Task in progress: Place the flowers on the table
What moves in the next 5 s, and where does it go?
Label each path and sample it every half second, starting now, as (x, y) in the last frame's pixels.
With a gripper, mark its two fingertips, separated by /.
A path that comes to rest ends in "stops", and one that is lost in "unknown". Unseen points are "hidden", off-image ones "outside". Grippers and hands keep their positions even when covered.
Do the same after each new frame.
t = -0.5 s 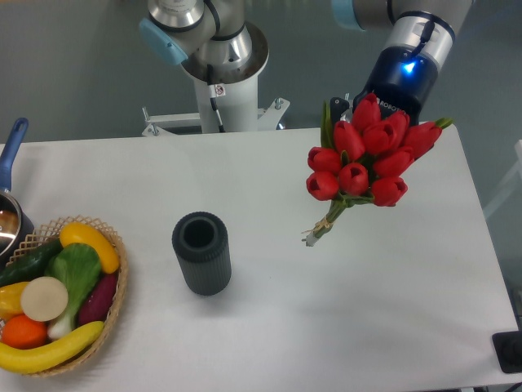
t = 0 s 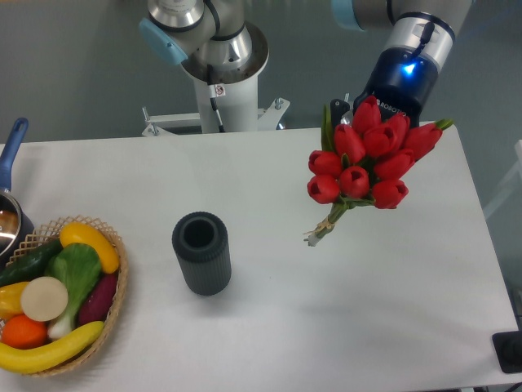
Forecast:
red tulip bouquet: (366, 164) (358, 191) (350, 217) (350, 239) (361, 243) (352, 255) (341, 269) (342, 278) (345, 286) (348, 294) (348, 294)
gripper: (361, 199)/(336, 187) (380, 197)/(354, 190) (366, 227)/(342, 222) (372, 240)/(351, 236) (385, 235)/(367, 231) (368, 254)/(350, 248) (351, 272)/(335, 265) (361, 276)/(324, 260) (363, 264)/(322, 244) (369, 214)/(326, 189) (398, 153)/(357, 124)

